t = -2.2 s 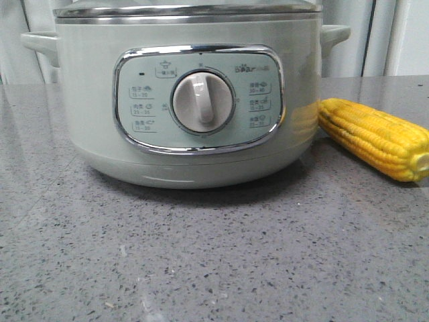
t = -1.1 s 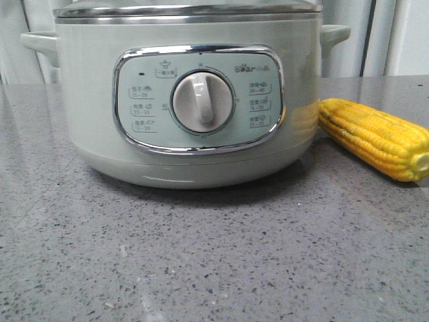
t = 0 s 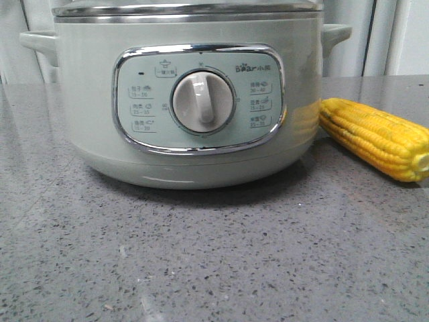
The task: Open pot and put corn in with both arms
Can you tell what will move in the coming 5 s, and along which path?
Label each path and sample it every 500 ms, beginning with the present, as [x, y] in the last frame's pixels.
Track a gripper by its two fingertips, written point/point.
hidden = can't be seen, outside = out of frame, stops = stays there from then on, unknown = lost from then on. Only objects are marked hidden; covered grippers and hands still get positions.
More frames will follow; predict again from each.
yellow corn cob: [378, 138] [378, 138] [378, 138] [378, 138] [378, 138] [378, 138] [378, 138] [378, 138] [382, 123] [405, 68] hidden
right gripper: outside outside outside outside outside outside outside [376, 126]/[423, 125] [379, 138]/[426, 130] outside outside

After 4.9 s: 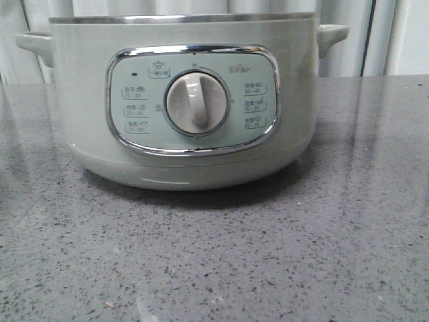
glass pot lid: hidden [3, 102] [12, 141] [20, 158] [20, 165] stops

